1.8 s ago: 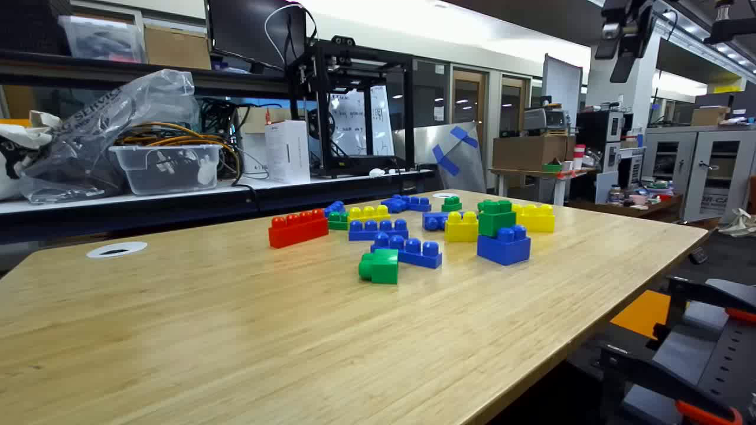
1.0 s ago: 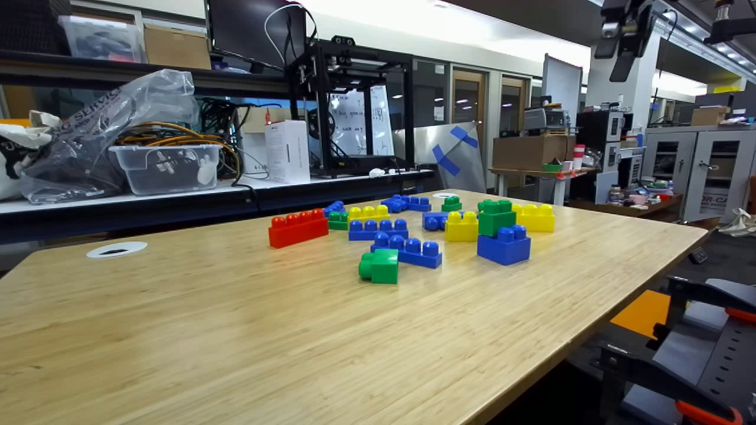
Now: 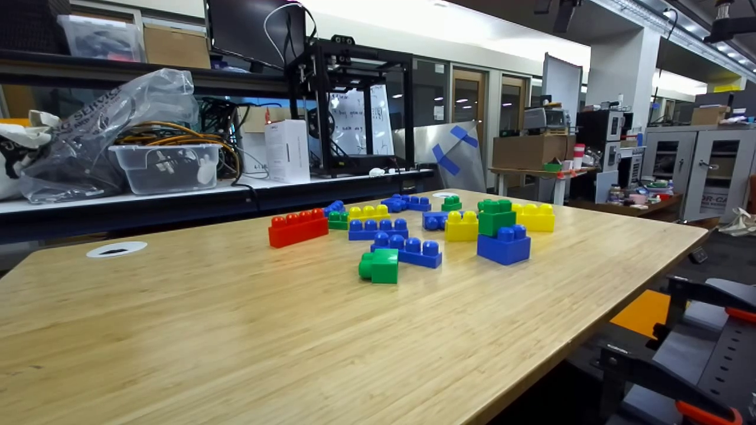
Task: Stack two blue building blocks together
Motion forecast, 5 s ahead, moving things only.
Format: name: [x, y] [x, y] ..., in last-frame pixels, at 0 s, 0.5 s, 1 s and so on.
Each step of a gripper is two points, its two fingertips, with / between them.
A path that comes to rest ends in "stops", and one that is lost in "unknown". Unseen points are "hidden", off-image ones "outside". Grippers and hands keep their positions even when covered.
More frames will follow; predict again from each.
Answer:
gripper: [558, 32]/[543, 16] [520, 39]/[497, 28] [493, 74]/[470, 68] [475, 106]/[461, 102] [458, 132]/[451, 130] [443, 149]/[440, 149] [443, 149]/[440, 149] [427, 165]/[428, 167] [406, 191]/[410, 195] [391, 204]/[394, 207] [384, 208]/[388, 211]

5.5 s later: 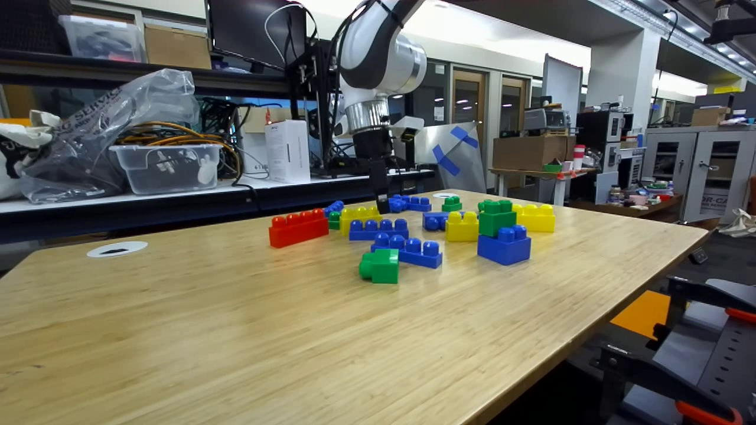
blue four-stud block: [378, 230] [378, 230] [378, 230] [378, 230] [378, 230] [378, 230] [378, 230] [378, 230] [378, 229] [375, 219] [381, 200]
gripper: [382, 210]/[386, 213] [386, 214]/[390, 218] [385, 220]/[390, 225] [384, 225]/[388, 231] [384, 224]/[389, 231] [384, 224]/[389, 231] [382, 224]/[387, 231] [381, 224]/[385, 231] [384, 232]/[386, 236] [381, 225]/[382, 228] [386, 204]/[386, 207]

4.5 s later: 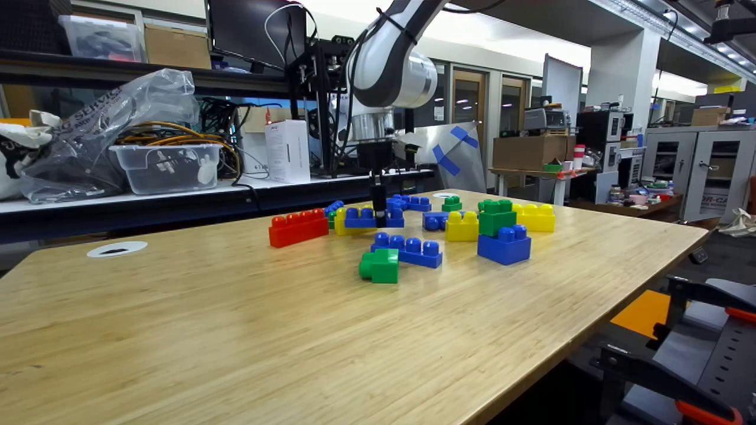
blue four-stud block: [374, 218] [381, 198] [388, 201] [396, 205] [403, 209] [407, 214] [411, 220] [409, 227] [409, 230] stops
gripper: [381, 223]/[382, 227] [387, 203]/[387, 206] [402, 199]/[401, 202] [407, 208]/[404, 211] [413, 216]/[408, 218] [420, 223]/[413, 225] [422, 227]/[415, 230] [418, 232]/[412, 235] [418, 235]/[411, 239] stops

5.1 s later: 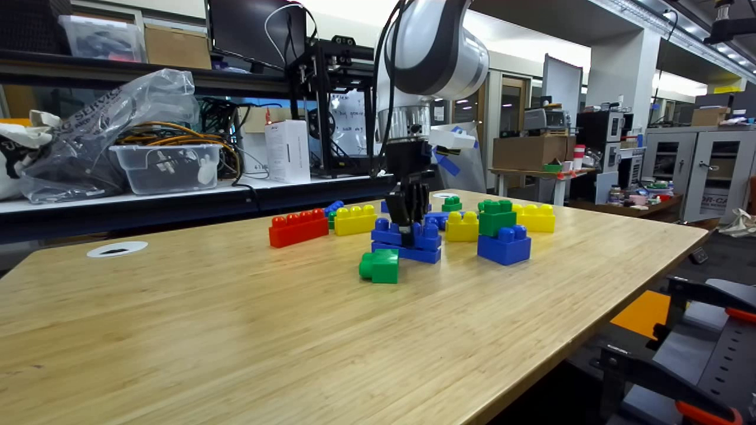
gripper: [415, 239]/[408, 244] [414, 239]/[408, 244] [415, 239]/[409, 244] [417, 236]/[409, 244] [414, 220]/[402, 234] [406, 200]/[394, 212] [404, 196]/[398, 201] [405, 203]/[405, 203] [408, 207]/[408, 207] [411, 212]/[411, 212] [414, 219]/[414, 219]

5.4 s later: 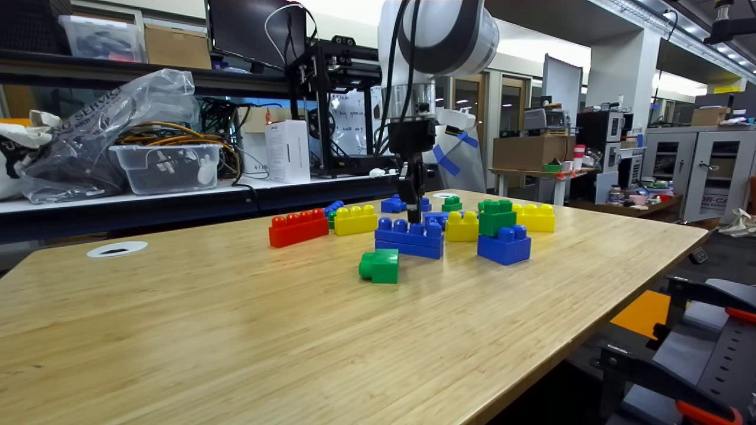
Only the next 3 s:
gripper: [414, 220]/[414, 220] [414, 220]/[414, 221] [406, 204]/[405, 204] [404, 191]/[400, 195] [405, 183]/[393, 190] [406, 171]/[388, 174] [407, 163]/[388, 163]

